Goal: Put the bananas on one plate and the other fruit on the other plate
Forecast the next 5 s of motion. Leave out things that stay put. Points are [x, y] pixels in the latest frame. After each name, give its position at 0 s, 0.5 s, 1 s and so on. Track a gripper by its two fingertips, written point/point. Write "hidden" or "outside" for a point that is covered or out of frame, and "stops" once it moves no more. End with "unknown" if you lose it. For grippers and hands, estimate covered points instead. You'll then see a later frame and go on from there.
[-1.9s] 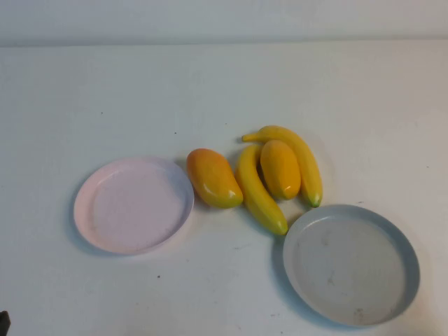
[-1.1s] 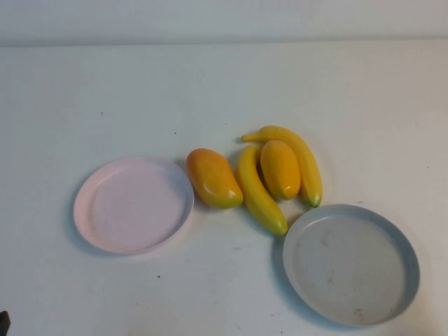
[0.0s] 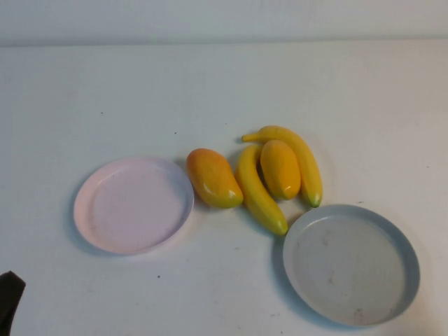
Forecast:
large mango: [214, 178] [214, 178] [214, 178] [214, 178] [214, 178] [213, 179] [212, 180] [213, 179] [214, 181] [209, 167] [156, 181]
robot's left gripper: [11, 285]/[12, 285] [74, 230]/[74, 230] [168, 176]/[168, 176] [210, 155]/[210, 156] [180, 166]/[224, 174] [187, 168]/[229, 174] [190, 169]/[231, 175] [197, 167]/[229, 174] [198, 167]/[228, 174] [192, 151]/[223, 158] [171, 153]/[204, 163]

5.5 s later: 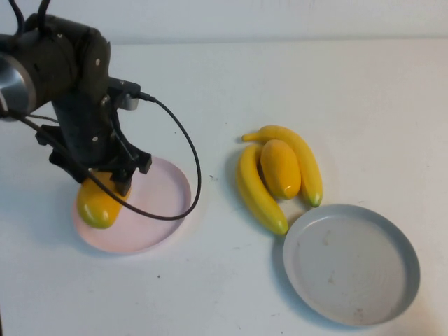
large mango: [104, 196] [102, 203] hidden hidden hidden hidden hidden hidden [93, 209] stops
small mango: [281, 169] [281, 169] [281, 169] [282, 169] [283, 169] [282, 170] [281, 150] [220, 161] [143, 181] [161, 189] [171, 195]
robot's left gripper: [88, 178]/[121, 188] [87, 182]/[130, 196] [177, 134]/[222, 147] [263, 148]/[308, 155] [265, 162]/[308, 168] [266, 168]/[304, 175] [271, 158]/[301, 164] [211, 110]/[243, 118] [129, 185]/[161, 192] [131, 182]/[174, 191] [107, 167]/[109, 168]

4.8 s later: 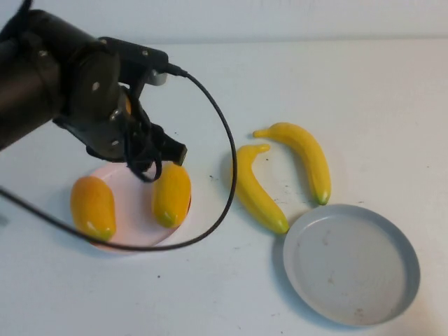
robot's left gripper: [129, 154]/[146, 159] [45, 205]/[45, 206] outside outside outside outside outside stops

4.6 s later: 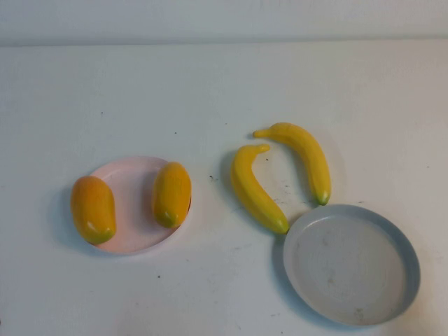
yellow banana: [254, 190] [254, 190] [254, 190] [254, 190] [254, 190] [255, 189] [295, 185] [357, 211] [371, 243] [366, 247] [366, 247]
robot's right gripper: outside outside [427, 202]/[427, 202] [263, 193]/[267, 192] [235, 192]/[260, 182] [241, 203]/[262, 193] [242, 168]/[262, 161] [351, 231]/[375, 231] [356, 253]/[383, 254] [326, 192]/[361, 185] [291, 150]/[320, 139]

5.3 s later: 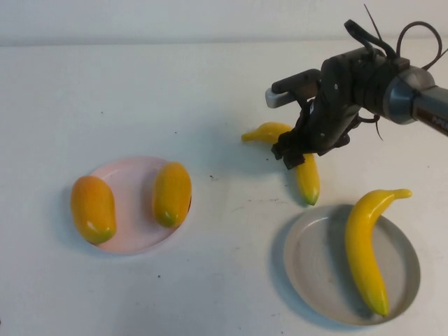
yellow banana: [294, 154] [304, 162] [315, 183] [328, 253] stops
robot's right gripper: [289, 163]/[315, 153] [294, 152]/[311, 147] [316, 207]/[337, 206] [315, 257]/[346, 257] [332, 230]/[339, 229] [428, 301]/[428, 301] outside outside outside outside outside

